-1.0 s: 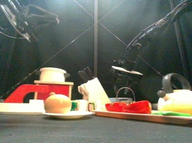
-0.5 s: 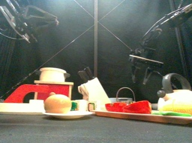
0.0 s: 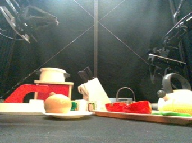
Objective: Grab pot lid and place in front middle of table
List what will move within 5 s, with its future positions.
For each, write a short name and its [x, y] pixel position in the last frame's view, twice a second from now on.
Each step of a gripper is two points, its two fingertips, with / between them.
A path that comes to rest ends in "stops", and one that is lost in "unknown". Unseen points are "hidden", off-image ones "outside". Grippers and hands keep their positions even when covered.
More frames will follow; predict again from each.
dark round pot lid: [165, 105] [165, 105] [165, 105] [166, 104] [164, 97] [154, 88] [143, 79] [133, 70] [122, 61] [113, 68] [106, 80]
right gripper: [152, 83]/[164, 85] [158, 94]/[170, 95] [159, 98]/[170, 99] [162, 99]/[167, 99] [162, 93]/[166, 94] [151, 82]/[156, 83] [141, 72]/[146, 73] [131, 62]/[135, 63] [121, 51]/[125, 53] [112, 57]/[117, 59] [104, 69]/[110, 70]

